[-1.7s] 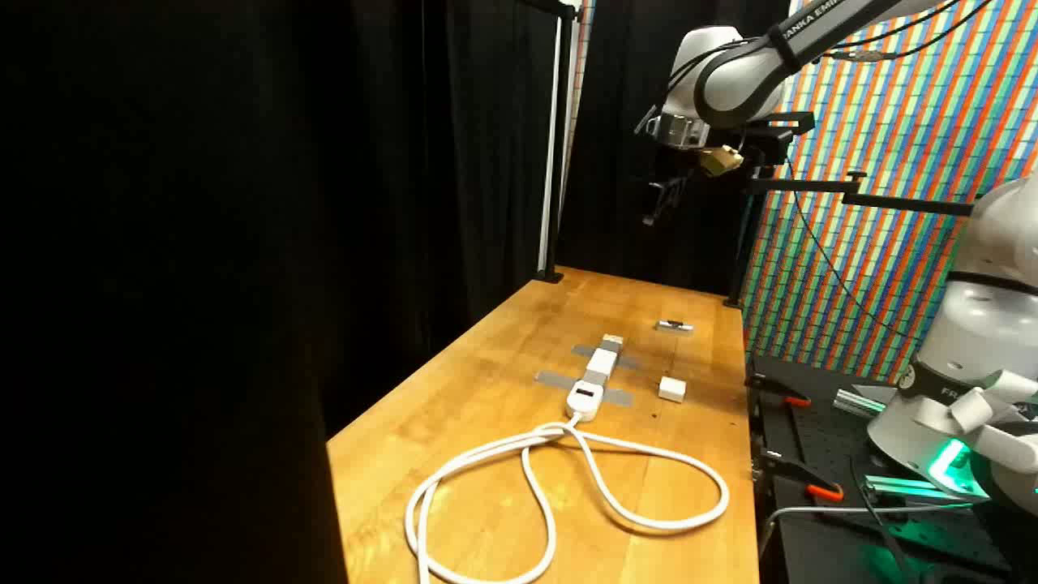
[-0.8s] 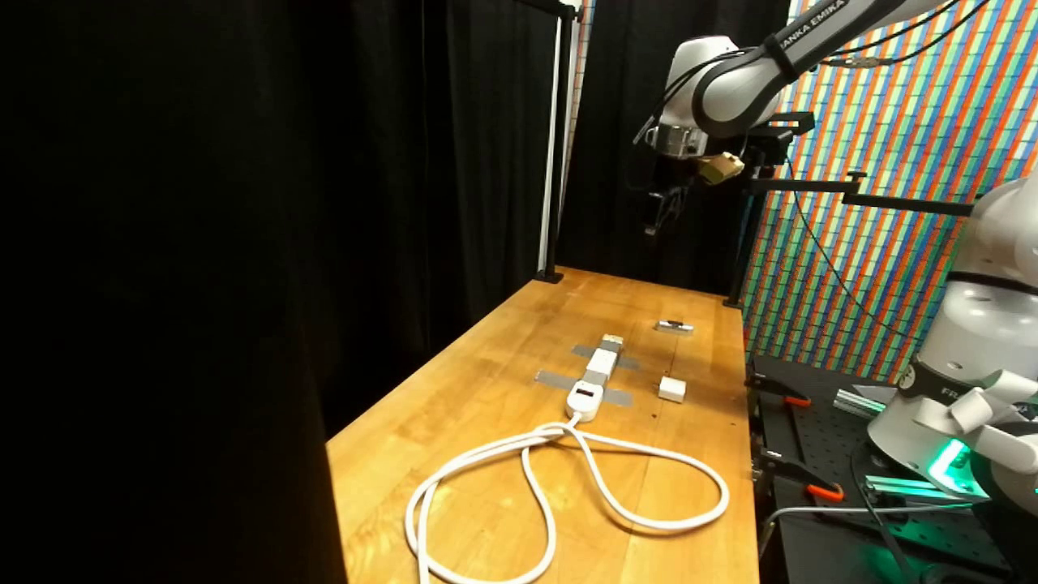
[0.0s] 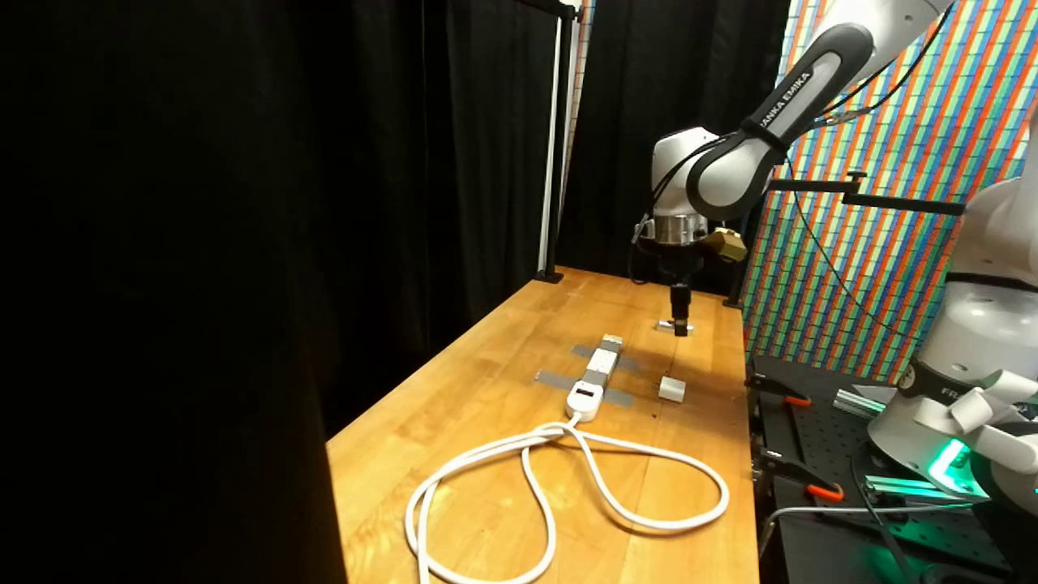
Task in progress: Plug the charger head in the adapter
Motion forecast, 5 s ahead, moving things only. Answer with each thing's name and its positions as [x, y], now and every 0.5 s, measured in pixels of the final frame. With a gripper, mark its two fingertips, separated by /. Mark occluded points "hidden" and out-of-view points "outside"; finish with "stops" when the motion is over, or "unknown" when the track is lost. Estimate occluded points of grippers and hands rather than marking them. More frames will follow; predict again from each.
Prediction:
white charger head: [671, 389] [671, 389] [671, 389] [671, 388] [671, 386] [670, 384] [669, 378] [666, 354] [663, 329] [631, 327] [634, 327]
gripper: [682, 316]/[681, 334] [676, 343]/[676, 363] [682, 363]/[678, 385] [684, 377]/[679, 394] [683, 384]/[680, 396] [678, 382]/[673, 393] [691, 376]/[684, 388] [716, 351]/[705, 364] [682, 324]/[667, 332] [643, 325]/[624, 330] [643, 328]/[624, 333]

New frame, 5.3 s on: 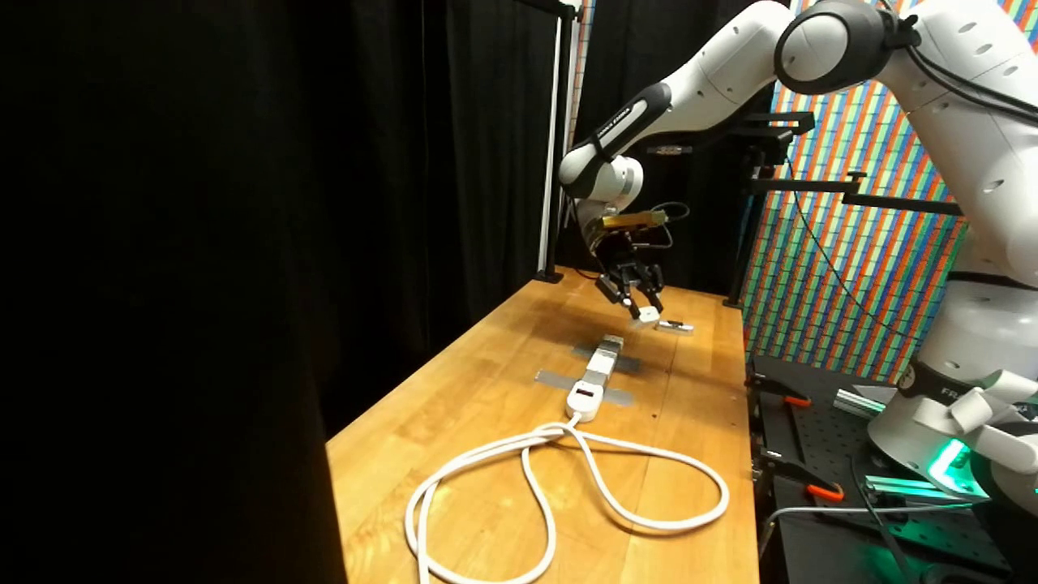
white charger head: [646, 318] [647, 300] [620, 320] [609, 335] [604, 347] stops
gripper: [660, 313]/[641, 318] [667, 291]/[646, 291] [632, 314]/[608, 313] [627, 329]/[603, 330] [621, 342]/[597, 343] stops

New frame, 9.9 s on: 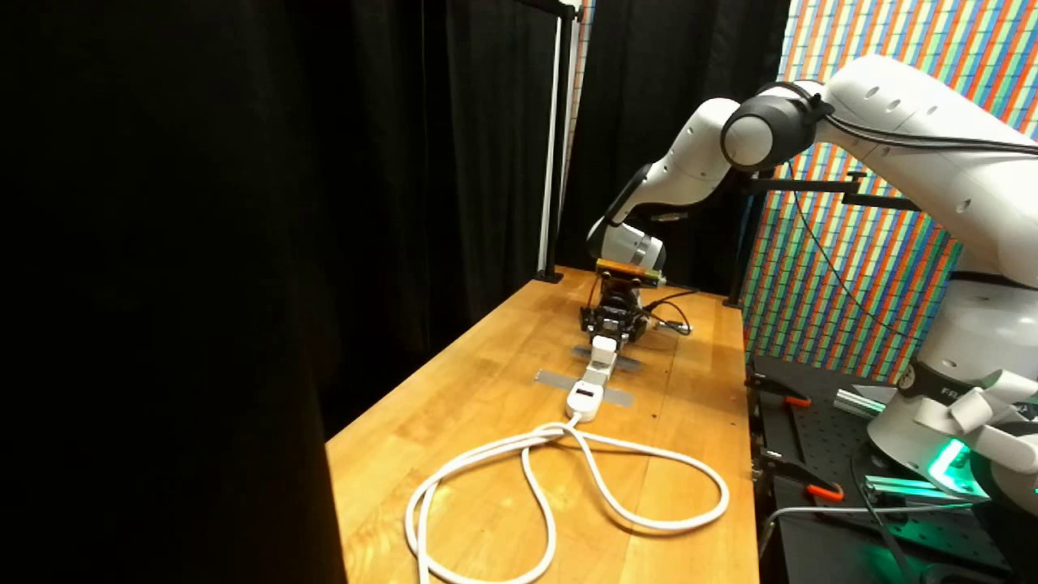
gripper: [620, 347]/[597, 342] [618, 349]/[595, 343] [621, 339]/[598, 333] [631, 336]/[607, 330] [627, 347]/[603, 342] [619, 349]/[596, 344] [619, 350]/[596, 345] [626, 349]/[588, 343] [633, 341]/[589, 336] [635, 299]/[588, 303] [641, 306]/[602, 318]

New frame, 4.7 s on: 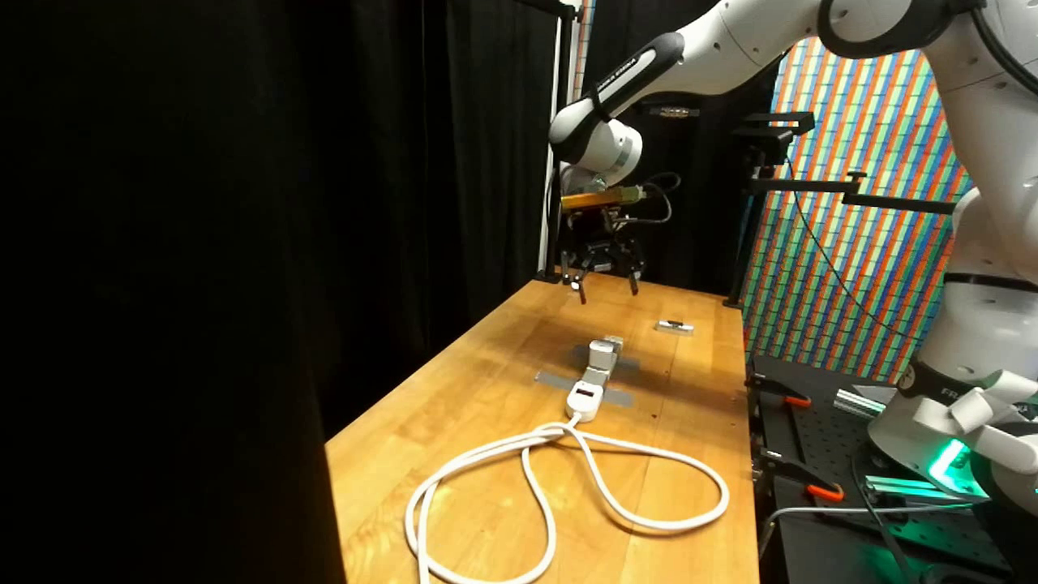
gripper: [636, 294]/[589, 303] [639, 323]/[614, 333] [624, 332]/[623, 333] [624, 311]/[621, 312] [619, 311]/[617, 312] [633, 323]/[632, 324] [625, 331]/[625, 332] [609, 333]/[609, 334] [600, 342]/[599, 343] stops

